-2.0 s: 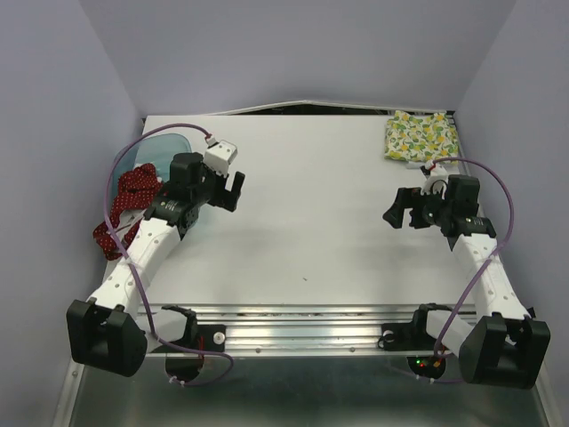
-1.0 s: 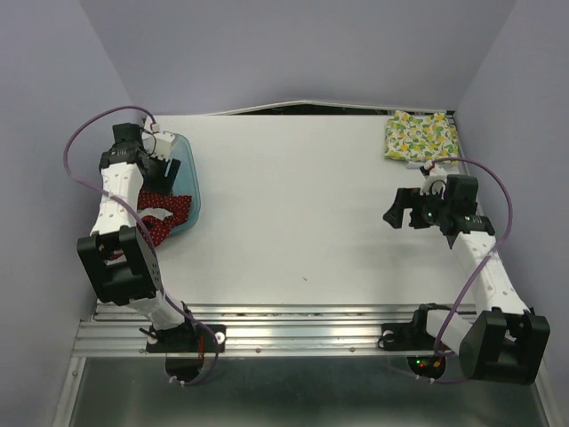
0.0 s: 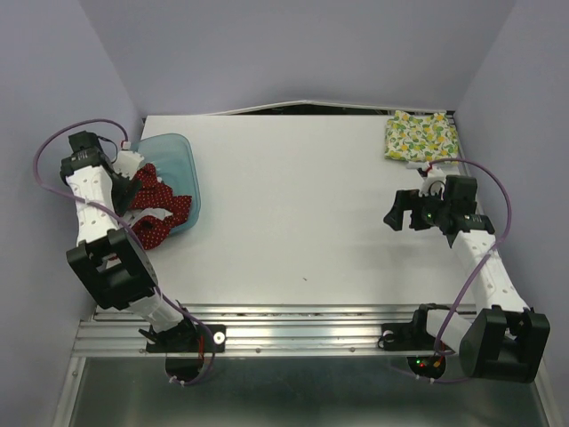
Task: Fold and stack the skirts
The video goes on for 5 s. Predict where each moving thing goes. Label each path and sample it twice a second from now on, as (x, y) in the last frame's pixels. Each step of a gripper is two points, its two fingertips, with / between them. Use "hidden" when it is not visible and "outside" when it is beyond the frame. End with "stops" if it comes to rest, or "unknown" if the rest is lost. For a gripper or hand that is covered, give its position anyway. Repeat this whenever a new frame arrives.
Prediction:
red polka-dot skirt: (146, 213) (146, 213) (148, 202) (186, 136) (272, 176) (291, 207) (299, 217) (302, 219) (304, 219) (313, 205) (318, 194)
robot's left gripper: (100, 204)/(121, 214) (114, 207)/(121, 210) (111, 170)/(111, 170) (147, 41)/(147, 41) (257, 82)/(257, 82) (312, 139)/(312, 139) (324, 144)/(324, 144) (328, 152)/(328, 152) (316, 144)/(321, 161) (235, 210)/(248, 228) (257, 212)/(270, 231)
robot's right gripper: (384, 218)/(409, 215) (385, 216)/(409, 213) (383, 210)/(407, 207) (382, 185)/(405, 180) (385, 171)/(408, 163) (370, 162)/(384, 144) (325, 152)/(335, 132) (312, 173)/(317, 159) (319, 163)/(319, 163) (326, 149)/(326, 149) (326, 140)/(326, 140)

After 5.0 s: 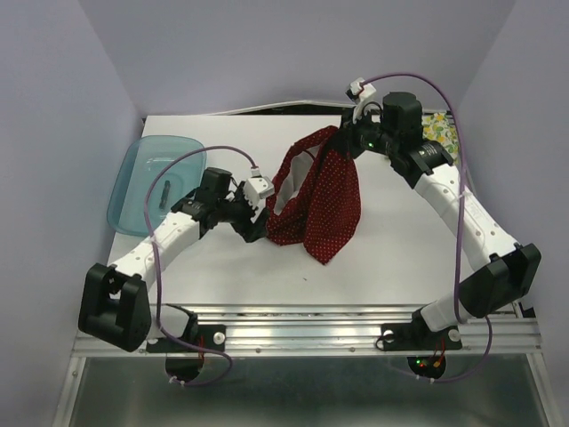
red polka-dot skirt: (318, 194) (319, 192) (320, 190) (320, 182) (316, 150) (309, 109) (308, 159) (301, 190) (300, 194) (299, 199) (296, 215)
robot's left gripper: (255, 214)/(268, 232) (271, 202)/(283, 218) (279, 205)/(288, 218) (262, 181)/(262, 181) (241, 132)/(241, 132) (244, 72)/(244, 72) (241, 154)/(243, 158) (247, 212)/(251, 243) (241, 197)/(255, 211) (244, 201)/(259, 210) (255, 172)/(270, 181)
robot's right gripper: (326, 140)/(326, 140) (326, 137)/(326, 137) (329, 135)/(329, 135) (358, 123)/(358, 123) (363, 121)/(363, 121) (362, 69)/(362, 69) (365, 151)/(371, 141) (387, 231)/(398, 200) (353, 198)/(363, 185) (351, 225)/(359, 213) (315, 258)/(320, 243)

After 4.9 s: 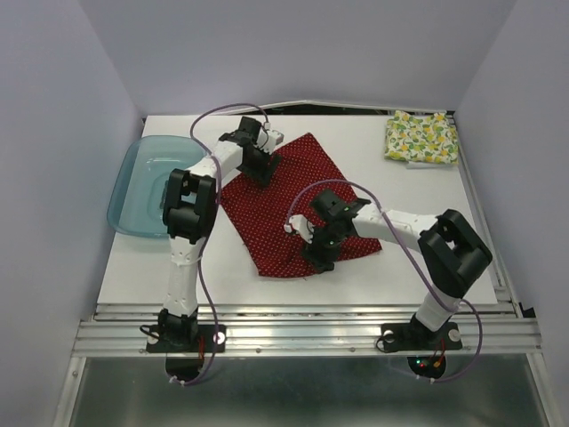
red polka-dot skirt: (296, 213) (297, 219) (297, 219) (299, 236) (302, 240) (302, 241) (302, 241) (303, 240) (306, 231) (303, 206) (304, 208)
robot's left gripper: (254, 175)/(269, 184) (246, 190)/(259, 203) (245, 214)/(256, 226) (267, 195)/(278, 205) (266, 173)/(278, 186) (248, 145)/(259, 158) (246, 161)/(255, 173) (251, 172)/(256, 177) (254, 176)/(254, 176) (248, 149)/(248, 149) (242, 173)/(242, 173)
robot's right gripper: (318, 270)/(321, 254) (333, 220)/(342, 207) (342, 244)/(348, 234) (334, 279)/(338, 268) (341, 200)/(349, 190) (357, 176)/(364, 168) (359, 180)/(363, 174) (360, 177)/(360, 176) (361, 163)/(361, 163) (365, 133)/(365, 133) (372, 162)/(372, 162)

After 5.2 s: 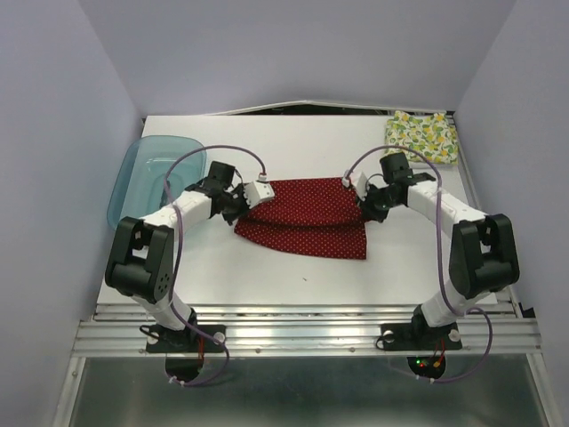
red polka-dot skirt: (307, 218) (307, 221) (304, 225) (306, 230) (305, 228) (304, 219) (304, 211) (302, 211) (294, 213) stops
robot's left gripper: (242, 214)/(242, 214) (242, 202)/(242, 202) (234, 217)/(234, 217) (233, 211)/(240, 237) (242, 219)/(245, 225) (250, 233)/(252, 238) (266, 212)/(272, 221) (265, 237)/(266, 238) (277, 242)/(280, 248) (335, 165)/(344, 173) (337, 184)/(344, 190)
robot's right gripper: (363, 218)/(363, 218) (361, 203)/(361, 203) (359, 234)/(359, 234) (349, 230)/(361, 207) (340, 236)/(346, 231) (339, 204)/(344, 200) (343, 167)/(356, 164) (349, 223)/(358, 222) (339, 191)/(349, 190) (361, 173)/(366, 175) (357, 183)/(357, 184)

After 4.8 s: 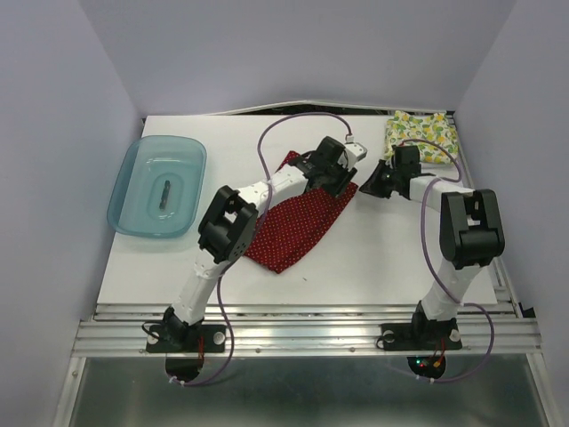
red polka-dot skirt: (294, 213) (294, 213) (294, 213) (294, 213) (295, 213) (295, 213) (295, 213) (294, 213) (294, 213) (294, 204) (294, 198)
robot's left gripper: (337, 185)/(344, 192) (338, 181)/(345, 186) (340, 188)/(342, 190) (342, 188)/(342, 188) (348, 186)/(348, 186) (350, 192)/(350, 192) (343, 191)/(351, 199) (293, 194)/(302, 204) (284, 240)/(290, 247) (289, 224)/(296, 228) (282, 220)/(295, 229)
robot's right gripper: (360, 188)/(361, 189) (352, 184)/(353, 184) (349, 192)/(349, 192) (348, 192)/(348, 192) (348, 192)/(348, 192) (348, 192)/(348, 192) (348, 192)/(348, 192) (352, 167)/(361, 172) (349, 187)/(357, 193) (336, 165)/(346, 172) (334, 195)/(341, 202)

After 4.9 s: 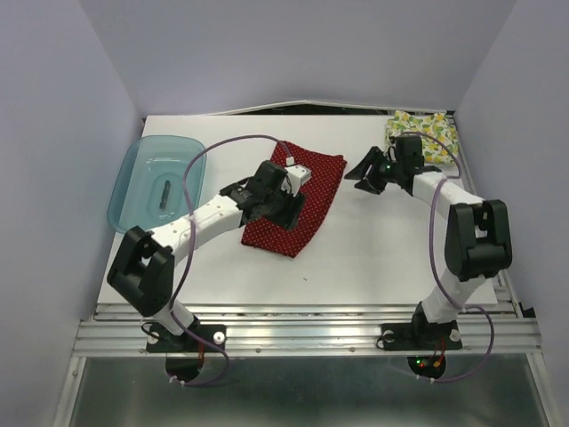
robot's left gripper: (283, 215)/(296, 224) (277, 238)/(286, 246) (282, 239)/(292, 247) (288, 240)/(296, 247) (294, 244)/(294, 244) (299, 240)/(299, 240) (302, 239)/(305, 241) (272, 190)/(291, 213) (258, 233)/(260, 254) (262, 236)/(261, 242) (272, 231)/(272, 231)
robot's right gripper: (344, 178)/(353, 186) (308, 224)/(309, 225) (306, 232)/(306, 232) (304, 243)/(304, 243) (302, 245)/(302, 245) (302, 246)/(302, 246) (303, 246)/(303, 246) (320, 208)/(320, 208) (305, 200)/(305, 200) (303, 203)/(303, 203) (303, 205)/(303, 205)

